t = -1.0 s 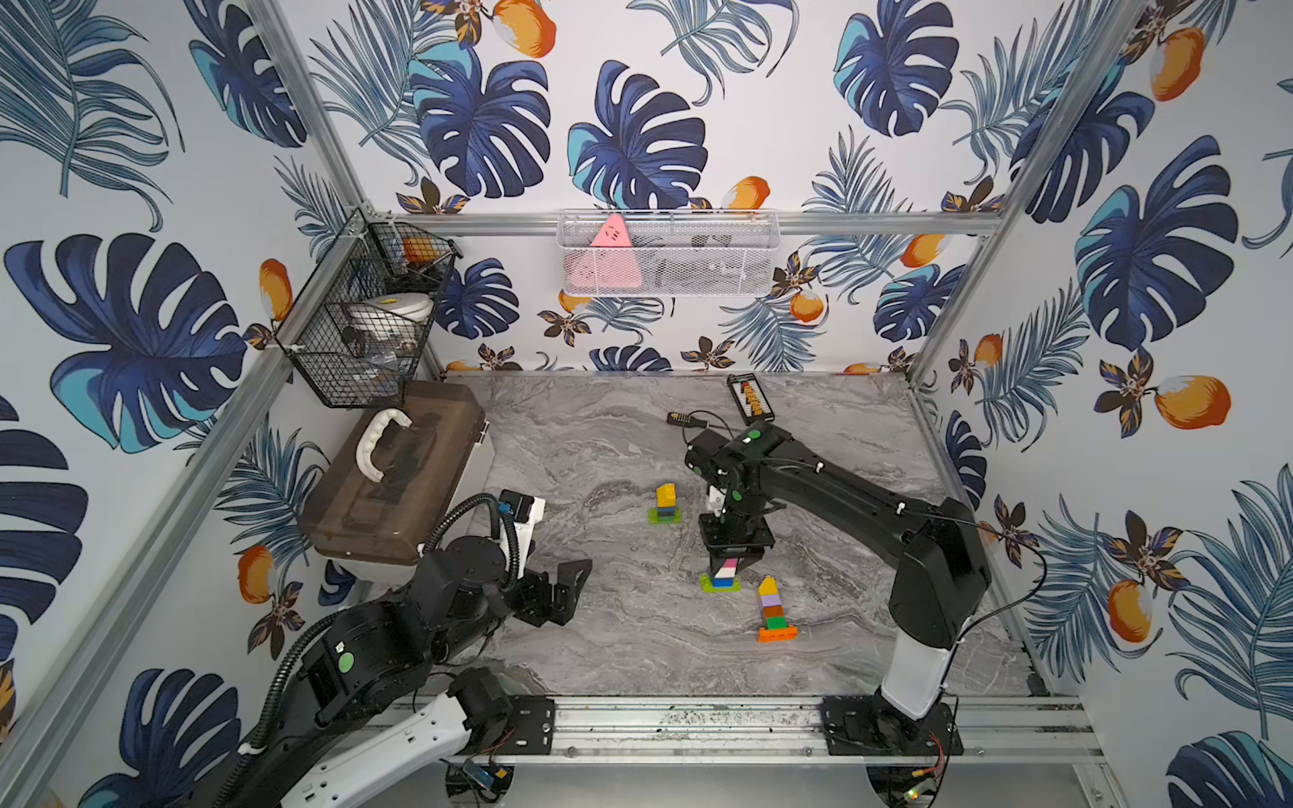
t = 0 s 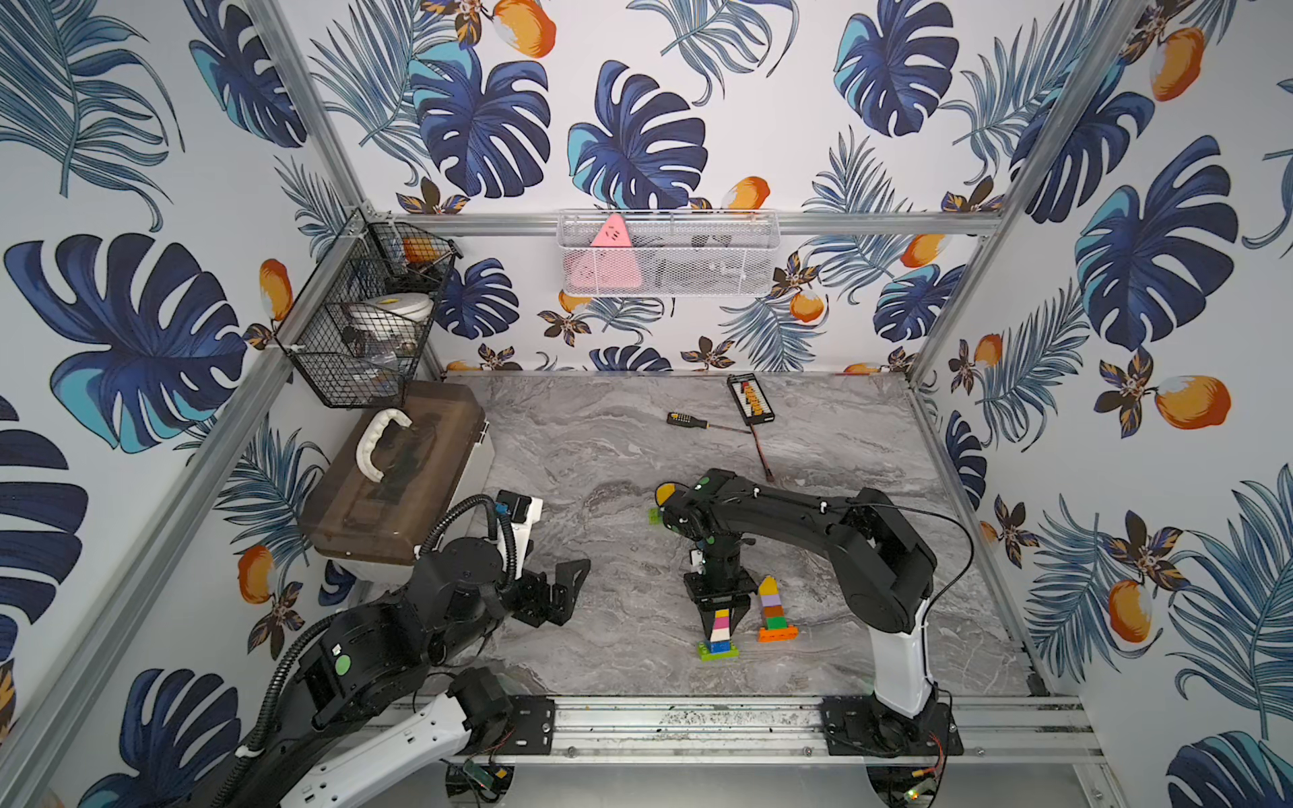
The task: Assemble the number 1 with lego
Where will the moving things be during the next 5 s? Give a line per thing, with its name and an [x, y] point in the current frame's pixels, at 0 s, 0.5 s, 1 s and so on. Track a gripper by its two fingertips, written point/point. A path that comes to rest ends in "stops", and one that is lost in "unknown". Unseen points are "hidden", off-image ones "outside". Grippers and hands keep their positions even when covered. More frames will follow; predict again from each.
blue, black and green lego tower: [665, 505] [665, 505] [665, 505] [665, 505] [665, 505] [664, 505] [665, 515] [670, 539] [666, 598] [670, 620] [674, 617]
robot's right gripper: [709, 637]/[728, 634] [716, 628]/[738, 625] [700, 557]/[750, 556] [657, 508]/[707, 505] [653, 503]/[693, 501] [647, 503]/[672, 502] [658, 505]/[675, 505] [664, 527]/[682, 525] [662, 615]/[682, 611] [660, 637]/[680, 633] [662, 627]/[684, 624]

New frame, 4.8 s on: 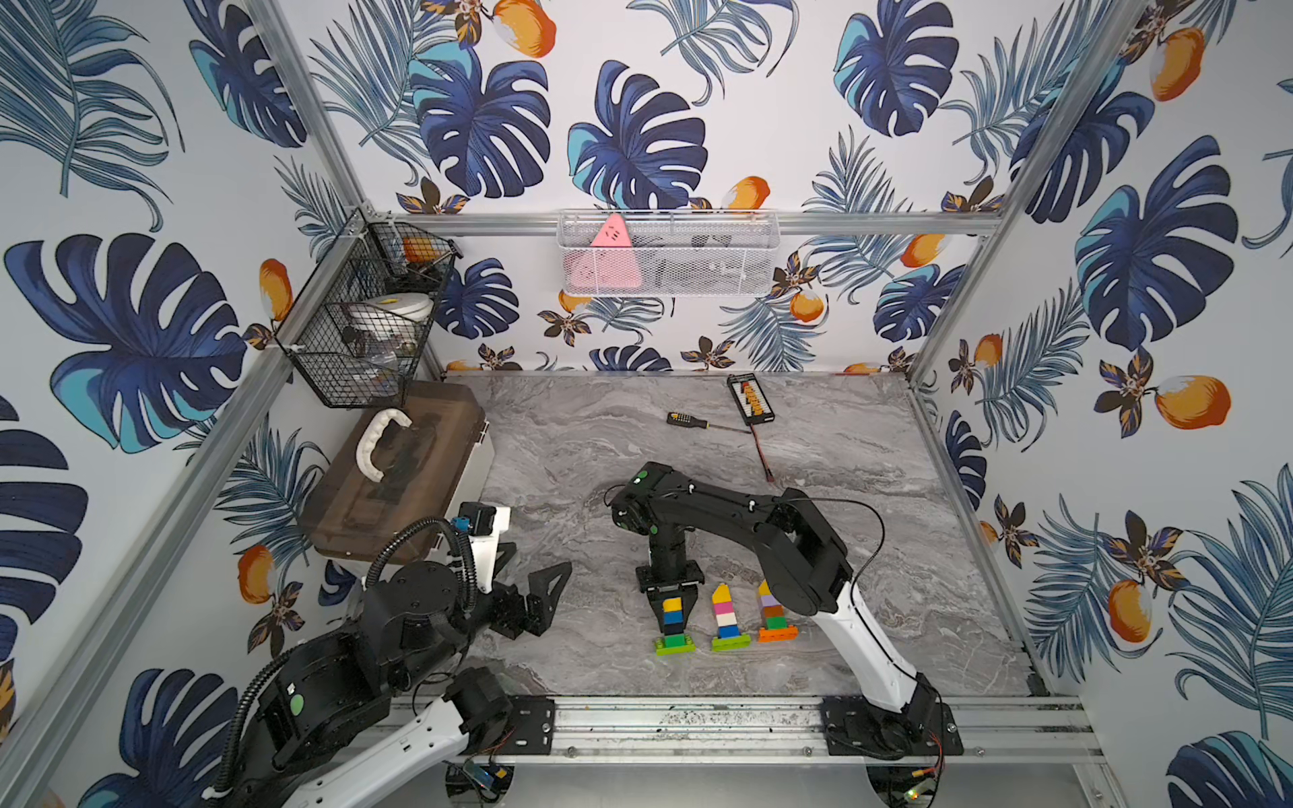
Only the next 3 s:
robot's left gripper: [517, 547]/[571, 567] [516, 547]/[571, 567] [529, 535]/[586, 549] [504, 495]/[560, 494] stops
robot's right gripper: [663, 630]/[682, 627] [659, 613]/[694, 610] [710, 508]/[768, 509] [804, 499]/[862, 504] [814, 500]/[868, 508] [810, 477]/[861, 482] [809, 481]/[860, 486]

